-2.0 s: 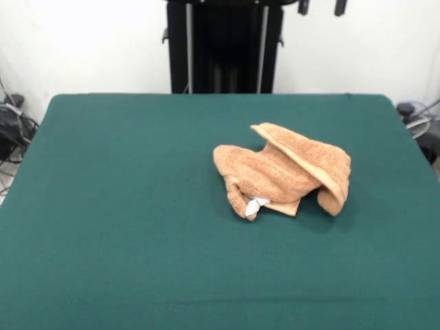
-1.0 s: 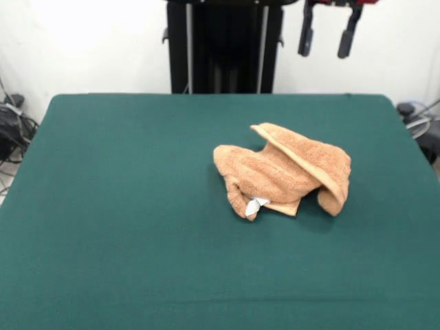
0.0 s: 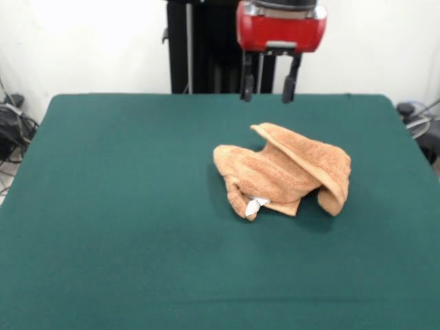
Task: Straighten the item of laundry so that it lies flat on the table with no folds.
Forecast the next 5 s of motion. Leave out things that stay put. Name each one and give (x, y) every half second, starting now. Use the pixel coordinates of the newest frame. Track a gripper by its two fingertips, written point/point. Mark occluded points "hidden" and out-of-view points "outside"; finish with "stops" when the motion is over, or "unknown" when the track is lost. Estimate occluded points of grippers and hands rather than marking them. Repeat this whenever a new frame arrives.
red two-finger gripper: (246, 100)/(287, 102) (233, 122)/(274, 118) (262, 138)/(299, 127) (295, 143)/(330, 129) (306, 149)/(338, 133) (299, 157)/(327, 141) (295, 162)/(321, 145) (291, 163)/(316, 147) (283, 164)/(309, 148) (278, 165)/(305, 150) (279, 169)/(302, 153)

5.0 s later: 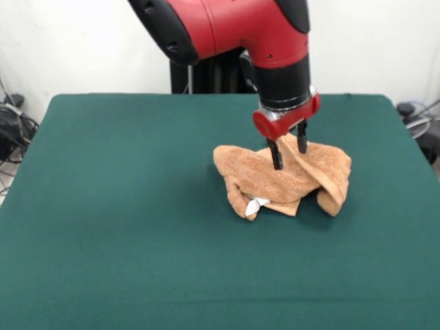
red two-finger gripper: (279, 169)/(302, 153) (272, 170)/(297, 154) (274, 168)/(300, 151) (278, 150)/(302, 133) (291, 144)/(313, 127) (309, 143)/(328, 126) (306, 143)/(325, 127) (300, 144)/(319, 127) (292, 144)/(313, 127) (284, 140)/(308, 124) (286, 141)/(310, 125)

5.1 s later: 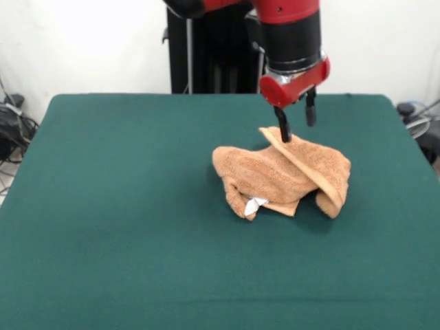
orange towel: (283, 173) (283, 173) (283, 174) (283, 176) (283, 177) (283, 177) (281, 174) (280, 173) (280, 172) (291, 144) (317, 118)
red two-finger gripper: (287, 142)/(311, 126) (295, 157)/(318, 140) (301, 170)/(321, 150) (302, 175)/(322, 153) (304, 179)/(323, 155) (299, 177)/(319, 156) (290, 169)/(310, 152) (293, 159)/(302, 152) (293, 156)/(302, 149) (294, 85)/(306, 79) (297, 25)/(309, 19)

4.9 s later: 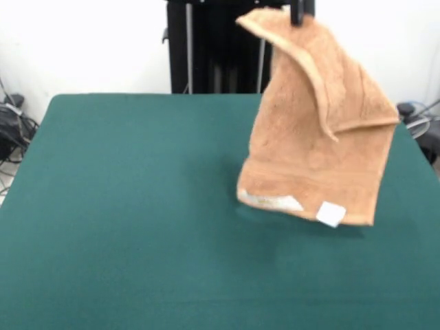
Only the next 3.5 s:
orange towel: (317, 125) (315, 91) (337, 67) (357, 69) (265, 69) (27, 76) (86, 49) (114, 23)

